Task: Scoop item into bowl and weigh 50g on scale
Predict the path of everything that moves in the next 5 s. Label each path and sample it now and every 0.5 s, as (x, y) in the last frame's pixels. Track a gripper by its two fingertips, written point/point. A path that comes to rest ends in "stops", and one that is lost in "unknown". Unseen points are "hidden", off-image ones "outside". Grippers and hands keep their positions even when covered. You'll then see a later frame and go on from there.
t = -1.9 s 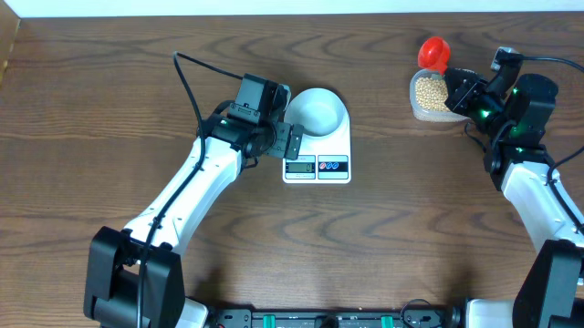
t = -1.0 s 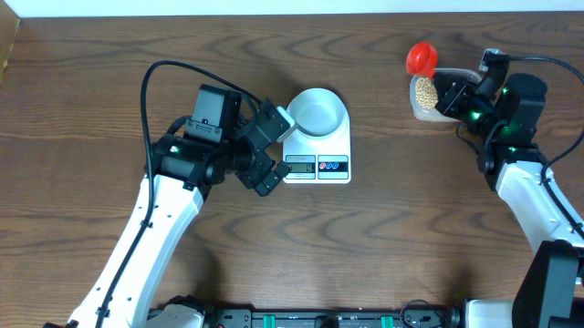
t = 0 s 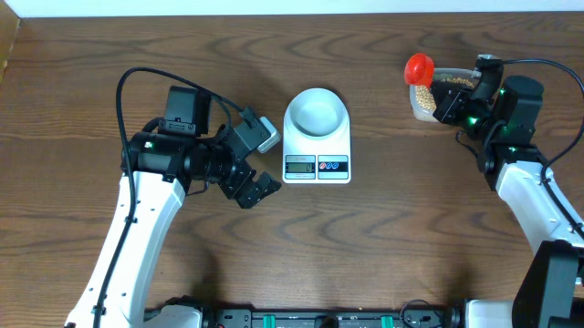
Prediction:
red measuring scoop: (422, 72) (422, 72) (422, 72) (421, 75) (419, 88) (427, 85) (434, 82) (437, 86) (448, 93) (465, 92) (471, 90)
robot's right gripper: (433, 85)/(433, 85) (433, 85)/(433, 85) (433, 85)/(433, 85) (432, 86)/(432, 86) (433, 98)/(433, 98) (439, 90)/(439, 90) (447, 88)/(447, 88) (449, 94)/(449, 94) (459, 102)/(459, 102) (475, 101)/(475, 101) (476, 98)/(476, 98)

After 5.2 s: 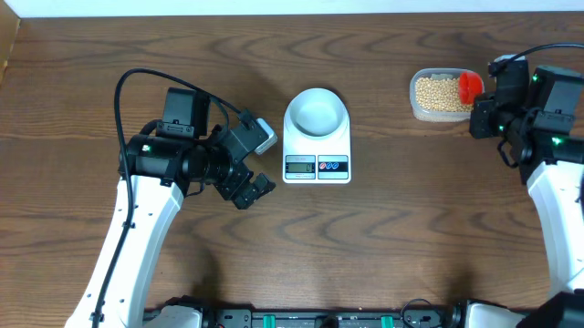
red measuring scoop: (472, 90) (471, 93) (470, 94) (468, 94) (467, 94) (467, 94) (468, 93) (466, 93) (460, 95) (454, 96) (453, 98)
robot's right gripper: (477, 100)/(477, 100) (476, 103)/(476, 103) (469, 104)/(469, 104) (469, 106)/(469, 106) (469, 106)/(469, 106) (469, 106)/(469, 106) (469, 106)/(469, 106) (471, 104)/(471, 104) (458, 109)/(458, 109) (451, 109)/(451, 109) (455, 112)/(455, 112)

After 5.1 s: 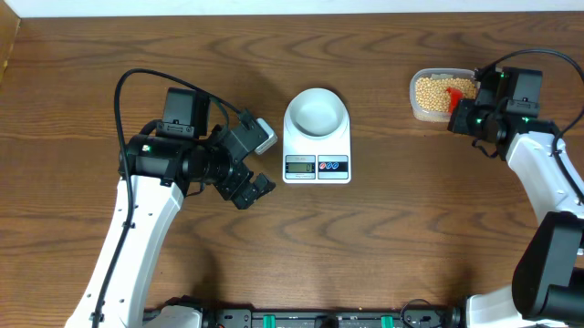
robot's right gripper: (455, 112)/(455, 112) (454, 113)/(454, 113) (453, 114)/(453, 114) (454, 116)/(454, 116) (453, 116)/(453, 116) (455, 116)/(455, 116) (454, 117)/(454, 117) (445, 122)/(445, 122) (439, 124)/(439, 124) (448, 119)/(448, 119) (453, 116)/(453, 116)

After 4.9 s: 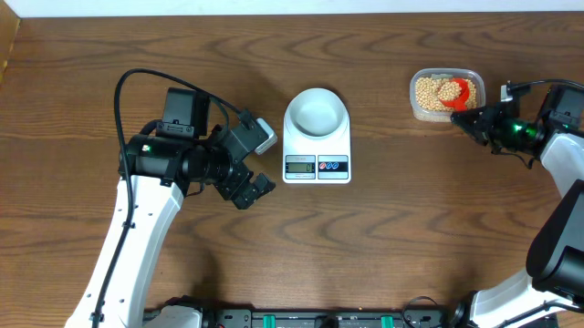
red measuring scoop: (455, 94) (453, 92) (451, 90) (453, 90) (454, 90) (453, 89) (452, 88) (452, 87) (446, 87) (426, 86) (399, 86)
robot's right gripper: (453, 116)/(453, 116) (452, 115)/(452, 115) (451, 115)/(451, 115) (451, 115)/(451, 115) (455, 114)/(455, 114) (454, 114)/(454, 114) (453, 113)/(453, 113) (453, 112)/(453, 112) (447, 111)/(447, 111) (433, 110)/(433, 110) (408, 105)/(408, 105)

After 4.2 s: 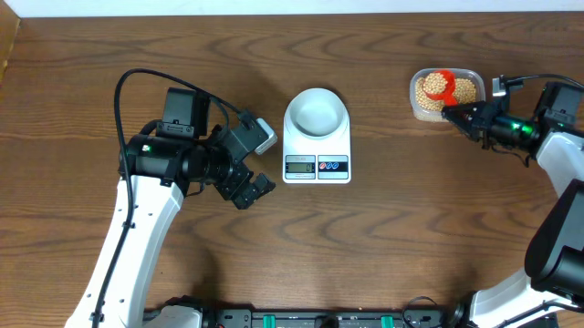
red measuring scoop: (442, 87) (415, 86) (389, 86) (363, 87) (342, 91) (334, 92) (331, 95) (331, 98) (330, 99) stops
robot's right gripper: (442, 111)/(442, 111) (424, 108)/(424, 108) (398, 107)/(398, 107) (372, 112)/(372, 112) (352, 117)/(352, 117) (348, 119)/(348, 119) (344, 122)/(344, 122) (347, 124)/(347, 124) stops

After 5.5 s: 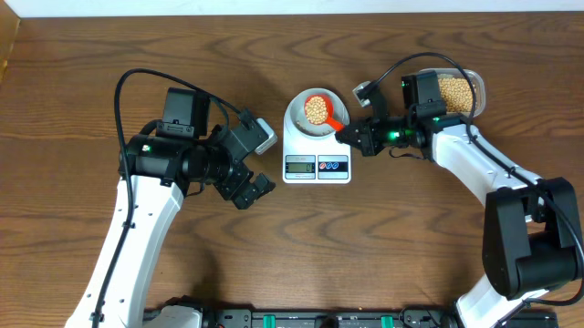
red measuring scoop: (321, 111) (322, 113) (321, 111) (322, 110) (324, 108) (326, 106) (328, 105) (329, 104) stops
robot's right gripper: (338, 136)/(338, 136) (339, 137)/(339, 137) (340, 134)/(340, 134) (341, 132)/(341, 132) (342, 130)/(342, 130) (344, 129)/(344, 129) (348, 130)/(348, 130) (349, 127)/(349, 127) stops

